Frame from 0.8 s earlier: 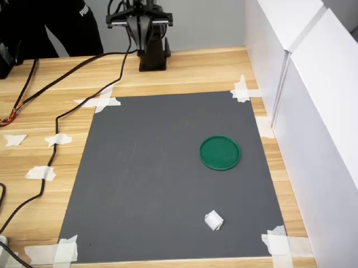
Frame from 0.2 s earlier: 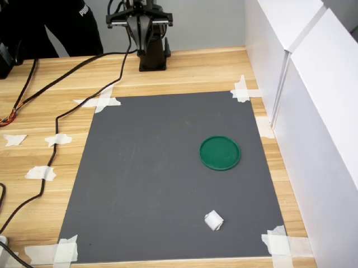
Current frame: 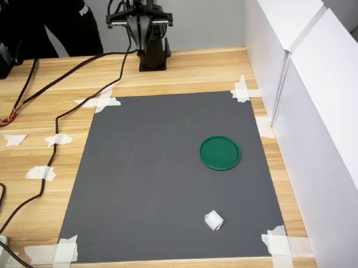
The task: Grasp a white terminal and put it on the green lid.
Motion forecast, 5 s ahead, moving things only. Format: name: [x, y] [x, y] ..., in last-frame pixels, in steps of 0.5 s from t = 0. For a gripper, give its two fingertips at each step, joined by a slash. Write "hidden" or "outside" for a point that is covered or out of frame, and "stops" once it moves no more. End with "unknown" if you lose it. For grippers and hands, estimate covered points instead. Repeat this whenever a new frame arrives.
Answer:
gripper: [143, 55]/[143, 55] [142, 53]/[142, 53] [140, 67]/[140, 67] [151, 75]/[149, 76] [167, 76]/[137, 92] [188, 99]/[154, 124] [220, 145]/[190, 175] [221, 182]/[195, 214] [227, 194]/[202, 224] [225, 201]/[201, 230] [225, 206]/[205, 230]

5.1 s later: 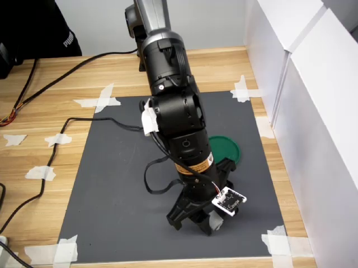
white terminal: [214, 221] [215, 192] [217, 164] [218, 136] [219, 134] [219, 137] [219, 143] [218, 144] stops
gripper: [224, 209]/[207, 229] [221, 213]/[210, 224] [220, 183]/[208, 194] [221, 130]/[212, 141] [214, 129]/[207, 139] [222, 131]/[216, 141] [222, 138]/[217, 148] [225, 131]/[215, 149] [189, 94]/[182, 97] [141, 7]/[141, 7] [148, 27]/[148, 27]

